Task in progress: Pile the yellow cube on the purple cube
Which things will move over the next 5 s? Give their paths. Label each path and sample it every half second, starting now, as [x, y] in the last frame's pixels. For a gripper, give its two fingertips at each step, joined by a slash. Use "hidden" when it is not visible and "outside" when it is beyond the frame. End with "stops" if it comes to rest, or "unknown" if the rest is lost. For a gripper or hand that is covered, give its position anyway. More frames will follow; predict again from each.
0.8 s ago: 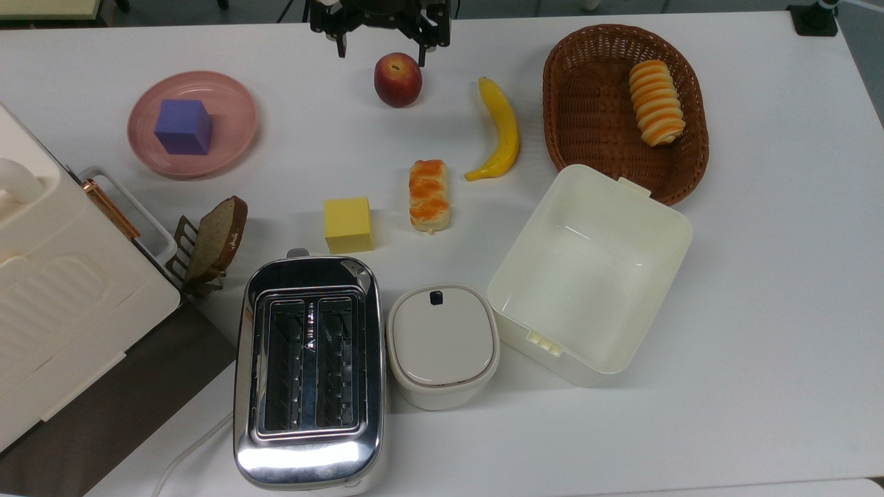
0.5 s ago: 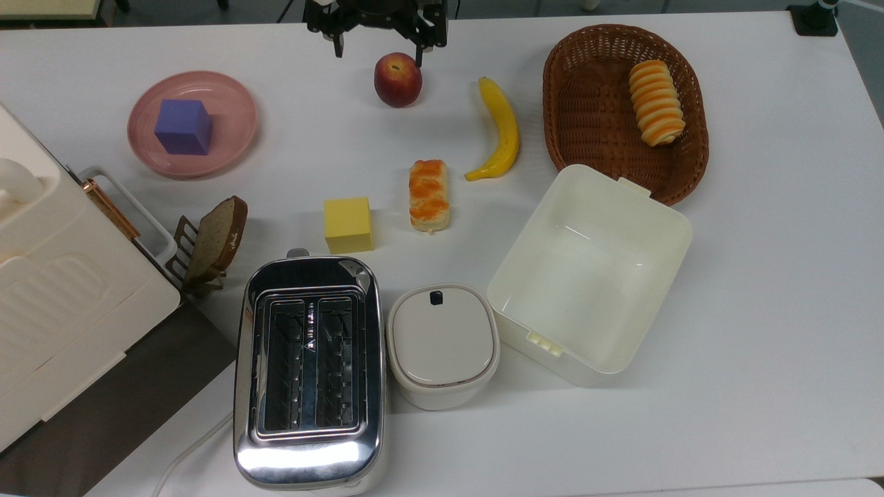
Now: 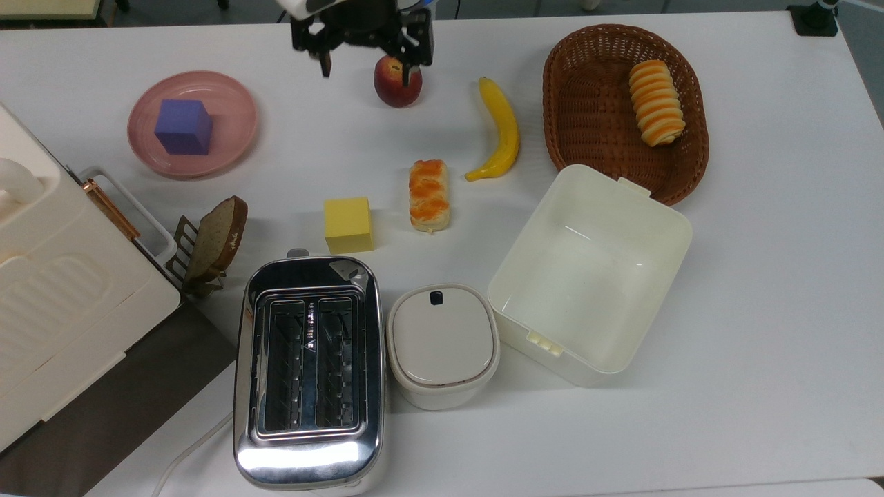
yellow cube: [348, 225] [348, 225] [350, 226] [358, 228] [353, 230] [352, 230] [346, 221] [317, 190] [222, 123] [172, 102] [166, 107]
gripper: [329, 71]/[402, 79] [317, 146]/[385, 151] [326, 211]/[388, 214] [336, 228]/[384, 230] [321, 225]/[382, 225] [315, 224]/[377, 224] [320, 215]/[378, 216] [307, 177]/[350, 180] [195, 112]/[240, 116] [148, 89]/[190, 93] [148, 98]/[190, 103]

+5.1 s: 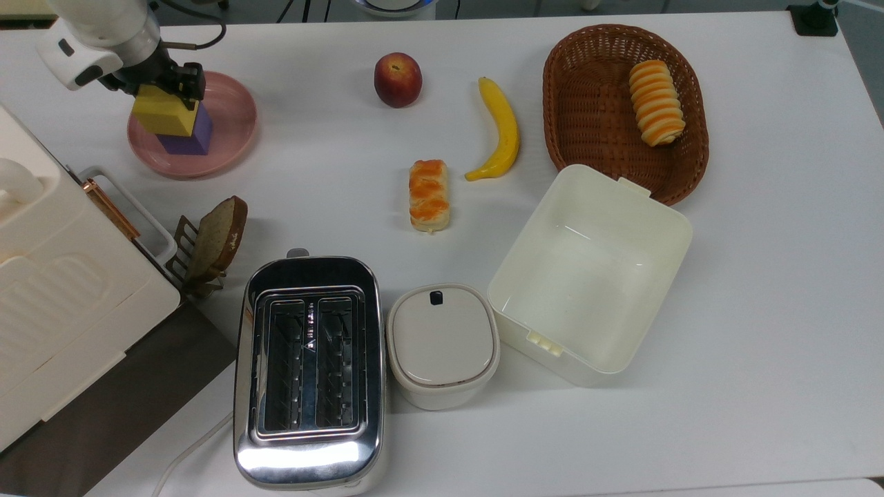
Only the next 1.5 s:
gripper: [147, 97]/[190, 102] [118, 71]/[181, 76] [188, 69]/[257, 74] [284, 56]/[359, 58]

